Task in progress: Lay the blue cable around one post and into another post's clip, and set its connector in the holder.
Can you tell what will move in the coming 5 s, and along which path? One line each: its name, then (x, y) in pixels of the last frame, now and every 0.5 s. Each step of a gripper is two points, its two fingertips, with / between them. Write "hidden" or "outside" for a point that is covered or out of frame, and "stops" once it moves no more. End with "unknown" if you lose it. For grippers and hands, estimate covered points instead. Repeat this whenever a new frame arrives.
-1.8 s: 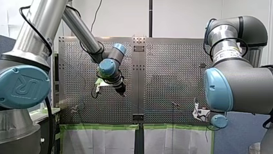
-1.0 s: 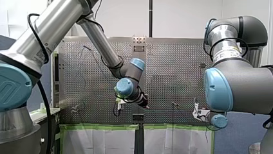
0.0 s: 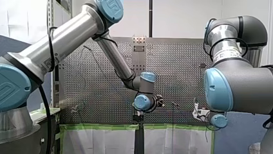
left gripper: (162, 106)/(165, 105) (168, 112)/(170, 111) (165, 110)/(167, 108) (166, 121)/(168, 119) (166, 119)/(168, 116) (167, 117)/(168, 112) (168, 119)/(170, 114) (168, 116)/(171, 111) (173, 115)/(175, 109) (170, 117)/(172, 111) (168, 117)/(171, 112)
right gripper: (199, 111)/(200, 113) (199, 111)/(200, 113) (198, 111)/(200, 112) (198, 111)/(200, 112) (199, 111)/(200, 113) (199, 111)/(200, 113) (200, 111)/(201, 113) (202, 111)/(203, 112) (205, 110)/(206, 111) stops

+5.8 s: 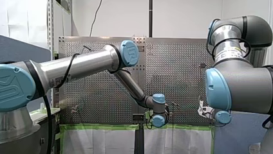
left gripper: (166, 117)/(168, 112) (166, 117)/(168, 111) (164, 117)/(166, 112) (164, 117)/(166, 112) (168, 116)/(170, 113) (168, 115)/(170, 114) (167, 114)/(169, 113) (166, 113)/(168, 111) (165, 111)/(166, 110) stops

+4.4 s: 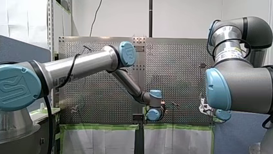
left gripper: (163, 109)/(165, 108) (164, 109)/(165, 108) (164, 108)/(165, 107) (164, 106)/(165, 105) (164, 105)/(165, 104) (164, 104)/(166, 103) (168, 103)/(170, 102) (172, 103)/(173, 102) (173, 104)/(175, 102) stops
right gripper: (205, 107)/(206, 108) (205, 107)/(206, 108) (205, 107)/(206, 108) (205, 107)/(206, 108) (205, 107)/(206, 108) (205, 107)/(206, 108) (206, 107)/(207, 108) (206, 107)/(207, 108) (207, 107)/(208, 108) (208, 106)/(209, 108) (208, 102)/(209, 103)

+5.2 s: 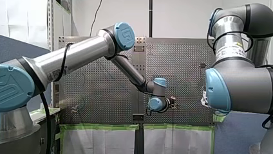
left gripper: (174, 106)/(175, 103) (168, 112)/(170, 105) (166, 106)/(167, 99) (163, 100)/(164, 92) (156, 93)/(158, 87) (149, 88)/(151, 81) (138, 83)/(140, 76) (125, 79)/(126, 72) (114, 76)/(116, 70) (105, 71)/(107, 65) (96, 65)/(98, 59)

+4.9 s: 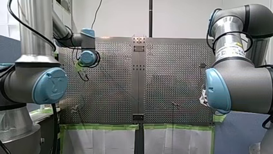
blue cable: (116, 83) (116, 83) (116, 83) (116, 83) (116, 83) (116, 83) (117, 83) (117, 82) (118, 81) (121, 74) (122, 71)
left gripper: (98, 65)/(99, 59) (91, 66)/(92, 60) (84, 67)/(85, 61) (83, 65)/(84, 59) (84, 68)/(84, 62) stops
right gripper: (206, 98)/(207, 99) (206, 98)/(207, 99) (206, 98)/(207, 99) (206, 98)/(207, 99) (206, 98)/(207, 100) (206, 98)/(207, 100) (206, 96)/(207, 97) (206, 93)/(207, 94) (203, 85)/(205, 86) (204, 70)/(205, 71) (205, 61)/(206, 62)

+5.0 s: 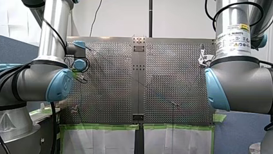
blue cable: (122, 71) (120, 77) stops
right gripper: (205, 61)/(206, 62) (203, 66)/(204, 67) stops

